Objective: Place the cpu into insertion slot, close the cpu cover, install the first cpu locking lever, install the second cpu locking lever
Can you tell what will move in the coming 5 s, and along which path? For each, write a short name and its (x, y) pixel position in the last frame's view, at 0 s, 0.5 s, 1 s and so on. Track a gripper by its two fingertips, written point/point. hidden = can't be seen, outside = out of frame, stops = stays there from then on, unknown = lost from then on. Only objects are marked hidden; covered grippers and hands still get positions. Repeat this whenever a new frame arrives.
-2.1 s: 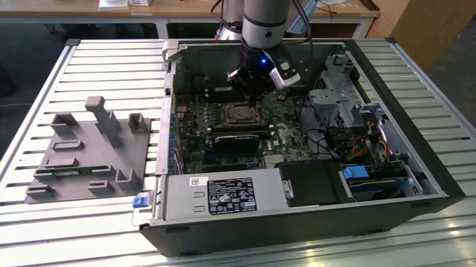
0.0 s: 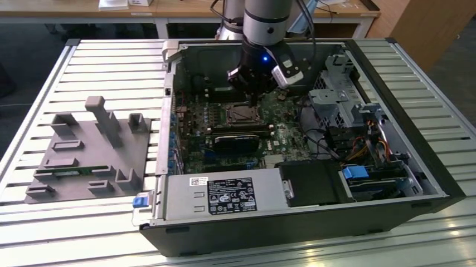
metal cpu locking lever: (254, 114) (254, 114) (254, 114) (254, 114) (254, 115) (254, 115) (252, 115) (250, 116) (248, 117) stops
gripper: (252, 108)/(252, 108) (253, 111)/(252, 111) (253, 113)/(253, 113) (253, 114)/(252, 114) (252, 114)/(252, 114) (252, 116)/(252, 116) (249, 117)/(249, 117) (247, 119)/(247, 119) (243, 119)/(243, 119) (240, 120)/(239, 120) (239, 123)/(239, 123)

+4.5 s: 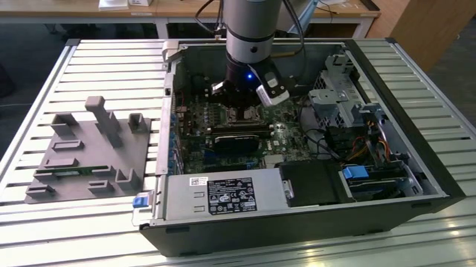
gripper: (240, 120)/(239, 120) (239, 123)/(239, 123) (238, 124)/(238, 124) (237, 124)/(236, 124) (235, 125)/(235, 125) (234, 126)/(234, 126) (234, 128)/(234, 128) (233, 129)/(233, 129) stops

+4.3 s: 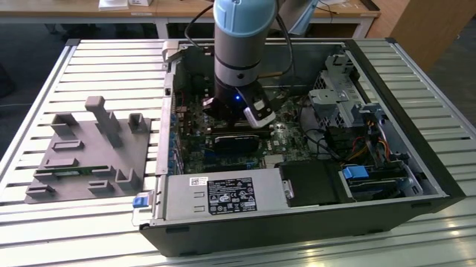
gripper: (231, 130)/(230, 130) (230, 129)/(230, 129) (230, 128)/(229, 128) (228, 128)/(228, 128) (228, 128)/(228, 128) (227, 128)/(227, 128) (225, 127)/(225, 127) (225, 127)/(225, 127) (225, 126)/(225, 126) (225, 124)/(225, 124) (225, 121)/(225, 121)

